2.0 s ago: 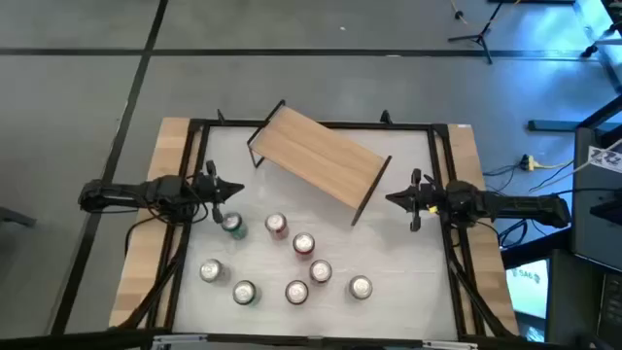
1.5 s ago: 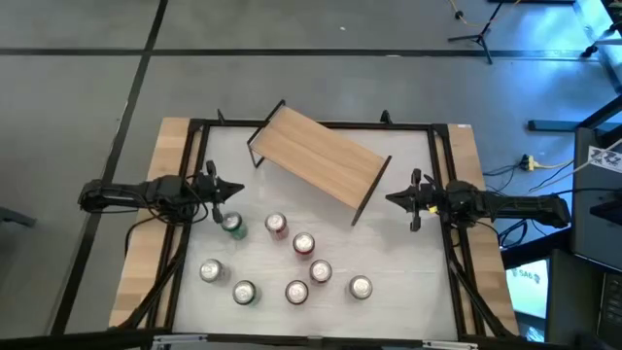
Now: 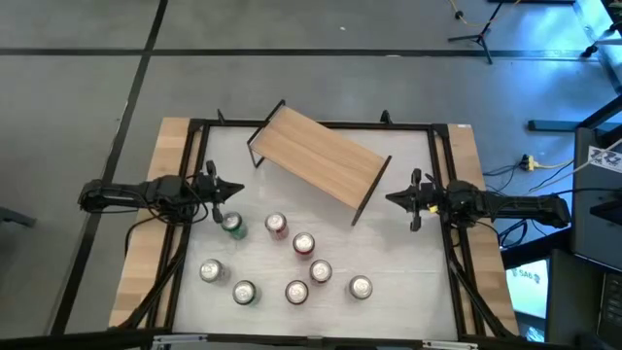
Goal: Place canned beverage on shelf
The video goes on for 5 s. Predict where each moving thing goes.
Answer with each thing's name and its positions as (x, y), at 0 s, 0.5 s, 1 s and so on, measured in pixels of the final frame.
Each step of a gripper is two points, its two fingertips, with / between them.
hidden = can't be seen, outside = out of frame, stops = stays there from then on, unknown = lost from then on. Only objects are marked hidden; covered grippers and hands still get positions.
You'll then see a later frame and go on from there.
robot's right gripper: (385, 196)/(385, 196) (386, 198)/(387, 187) (395, 194)/(393, 177) (368, 202)/(366, 184) (347, 244)/(342, 222) (358, 285)/(353, 262) (361, 297)/(357, 274) (361, 298)/(357, 275) (361, 301)/(357, 279) stops

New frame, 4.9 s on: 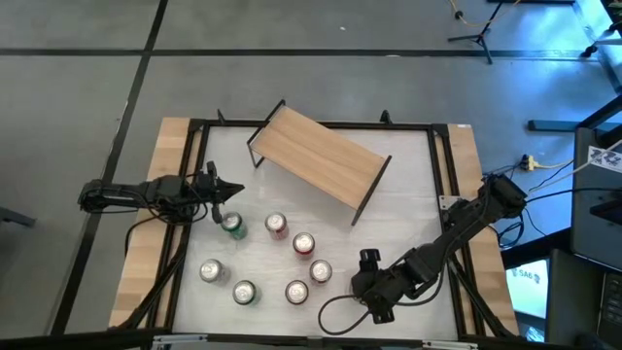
silver beverage can: hidden (360, 288) (360, 288) (360, 288) (360, 288) hidden (345, 223) (353, 177) (361, 159) (365, 152) (368, 150)
robot's right gripper: (361, 303)/(357, 279) (363, 306)/(358, 277) (362, 307)/(357, 278) (361, 304)/(356, 279) (359, 302)/(355, 280) (357, 284)/(354, 260) (349, 223)/(346, 199) (356, 180)/(355, 158) (364, 162)/(364, 141) (369, 158)/(368, 138) (375, 157)/(374, 137)

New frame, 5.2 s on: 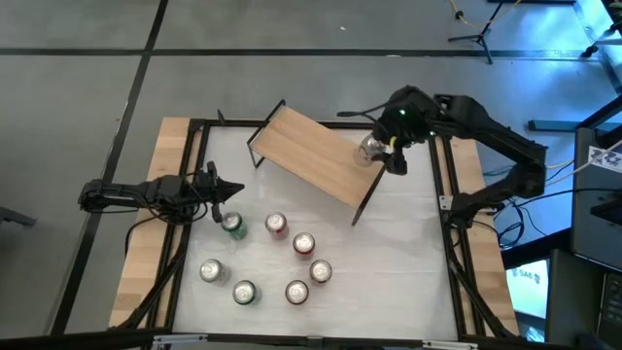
robot's left gripper: (245, 187)/(245, 187) (245, 186)/(245, 186) (245, 186)/(245, 186) (245, 186)/(245, 186) (245, 186)/(245, 186) (245, 186)/(245, 186) (245, 186)/(245, 186) (245, 186)/(245, 186) (245, 189)/(245, 189) (246, 192)/(246, 192) (240, 198)/(240, 198)
robot's right gripper: (373, 158)/(373, 137) (372, 165)/(373, 145) (372, 164)/(372, 144) (373, 165)/(373, 145) (374, 162)/(375, 142) (374, 164)/(374, 144) (372, 167)/(373, 142) (373, 165)/(374, 139) (377, 156)/(380, 129) (413, 178)/(408, 147) (406, 209)/(398, 178)

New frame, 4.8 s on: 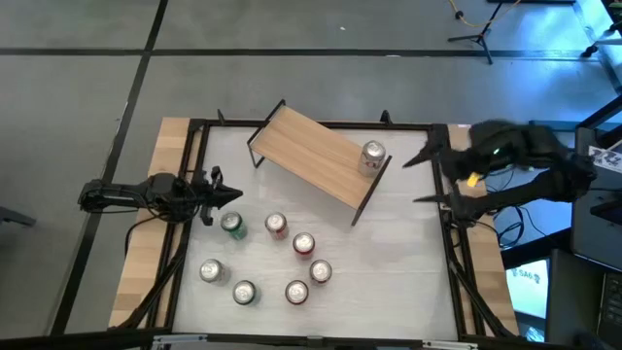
robot's left gripper: (243, 195)/(243, 195) (240, 195)/(240, 195) (240, 189)/(240, 189) (243, 187)/(243, 187) (245, 175)/(242, 185) (268, 169)/(267, 184) (268, 193)/(269, 207) (242, 231)/(244, 242) (239, 237)/(241, 247) (244, 234)/(245, 246) (249, 229)/(250, 241)
robot's right gripper: (412, 201)/(403, 169) (402, 212)/(396, 183) (394, 215)/(388, 186) stops

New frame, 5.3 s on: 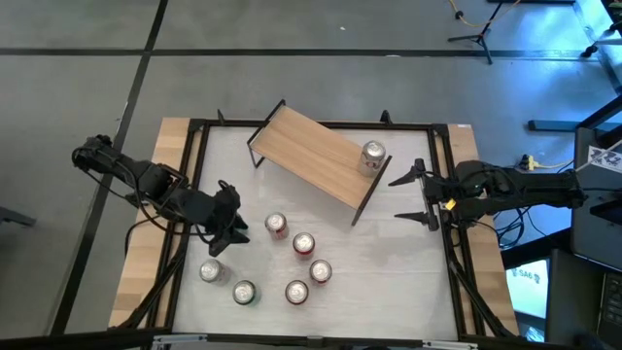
robot's left gripper: (249, 229)/(250, 241) (248, 230)/(250, 242) (247, 230)/(249, 244) (240, 241)/(243, 257) (216, 254)/(226, 268) (200, 264)/(214, 280) (203, 262)/(218, 278) (205, 263)/(219, 281) (209, 261)/(222, 279) stops

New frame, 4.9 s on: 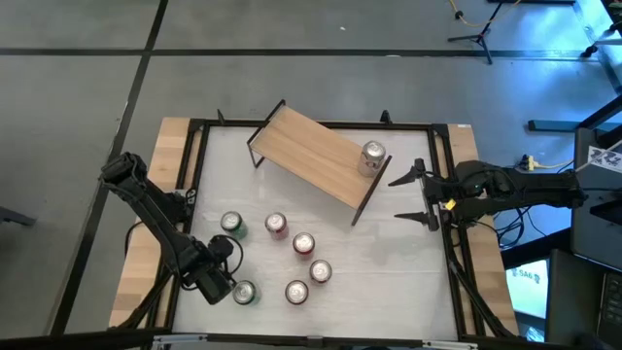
silver can with pink label: hidden hidden hidden hidden hidden (286, 178) (313, 166) (325, 164) (326, 172) (325, 179) (324, 184)
robot's left gripper: (208, 264)/(222, 277) (209, 264)/(221, 278) (218, 251)/(229, 268) (232, 235)/(242, 252) (253, 202)/(262, 218) (268, 151)/(278, 165) (302, 146)/(309, 159) (314, 148)/(320, 162) (318, 155)/(321, 173) (326, 164)/(325, 183) (328, 169)/(327, 190)
robot's right gripper: (394, 215)/(388, 186) (394, 215)/(388, 186) (394, 215)/(388, 186) (394, 215)/(388, 186) (394, 215)/(388, 186) (394, 215)/(388, 186) (393, 213)/(388, 184) (379, 211)/(374, 181) (364, 210)/(360, 180) (350, 199)/(351, 171) (347, 198)/(348, 170)

